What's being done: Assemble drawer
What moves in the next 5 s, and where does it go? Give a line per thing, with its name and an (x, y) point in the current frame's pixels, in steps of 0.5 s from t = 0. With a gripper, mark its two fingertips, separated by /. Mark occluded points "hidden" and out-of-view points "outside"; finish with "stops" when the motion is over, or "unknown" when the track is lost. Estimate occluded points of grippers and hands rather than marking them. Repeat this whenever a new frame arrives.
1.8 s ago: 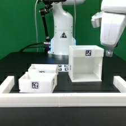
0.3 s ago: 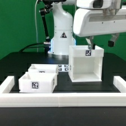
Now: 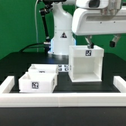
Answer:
white drawer housing: (86, 63) (86, 63) (86, 63) (86, 63) (86, 63) (86, 64) (86, 65) (87, 69) (88, 71) (89, 71) (93, 75)
gripper: (92, 47)/(111, 46) (91, 41)/(108, 41) (90, 45)/(107, 44) (91, 52)/(108, 50) (94, 52)/(105, 51) (99, 51)/(100, 51) (99, 52)/(100, 51) (102, 55)/(103, 55) (103, 57)/(104, 57) (103, 57)/(104, 57) (109, 60)/(110, 60)

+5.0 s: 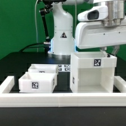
white drawer housing: (93, 75) (94, 74) (95, 73) (97, 72) (99, 72) (101, 73) (107, 74) (111, 76) stops
gripper: (109, 60)/(110, 60) (110, 60)/(111, 59) (111, 60)/(112, 60) (113, 60)/(114, 60) (109, 62)/(110, 62) (110, 61)/(111, 61) (110, 63)/(111, 64) (113, 66)/(114, 66) (111, 64)/(118, 66) (106, 51)/(120, 50) (101, 51)/(119, 49)

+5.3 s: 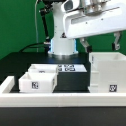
gripper: (91, 52)/(113, 49) (82, 54)/(106, 50) (61, 56)/(82, 54) (56, 59)/(78, 57) (47, 67)/(68, 67) (44, 69)/(65, 69) (40, 78)/(60, 79) (40, 82)/(59, 82) (43, 84)/(59, 85) (50, 84)/(52, 84) (50, 84)/(52, 84)

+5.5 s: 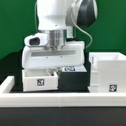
white drawer with knob: (40, 80) (42, 79) (47, 80) (54, 81) (60, 82) (68, 83) (72, 84) (77, 86) (80, 87) (82, 88) (85, 87)
gripper: (53, 80)/(54, 80) (51, 78)/(53, 78) (54, 78)/(55, 78) (54, 79)/(55, 78) (58, 79)/(59, 79) (64, 79)/(64, 79) (65, 80)/(65, 80) (71, 82)/(71, 82) (71, 84)/(71, 84) (73, 85)/(73, 84) (75, 85)/(75, 84)

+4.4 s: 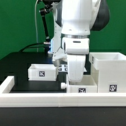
white drawer with knob: (81, 88) (84, 87) (88, 87) (89, 88) (88, 88) (88, 88) (88, 88) (88, 88) (88, 88) (95, 88) (102, 87)
gripper: (73, 85)/(72, 84) (74, 85)/(74, 84) (78, 85)/(78, 84) (79, 85)/(78, 82) (79, 77)/(77, 71) (71, 76)/(69, 69) (62, 84)/(61, 75) (64, 90)/(61, 81) (67, 90)/(64, 81) (77, 90)/(74, 81) (86, 89)/(83, 80)

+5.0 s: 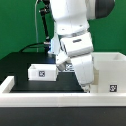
white drawer with knob: (102, 87) (104, 87) (106, 87) stops
gripper: (86, 89)/(83, 80) (89, 89)/(84, 79) (90, 89)/(85, 79) (72, 89)/(70, 79) (52, 74)/(55, 67) (47, 70)/(52, 64) (45, 70)/(55, 64) (42, 67)/(58, 64) (43, 67)/(60, 64) (46, 66)/(63, 65) (52, 69)/(69, 68)

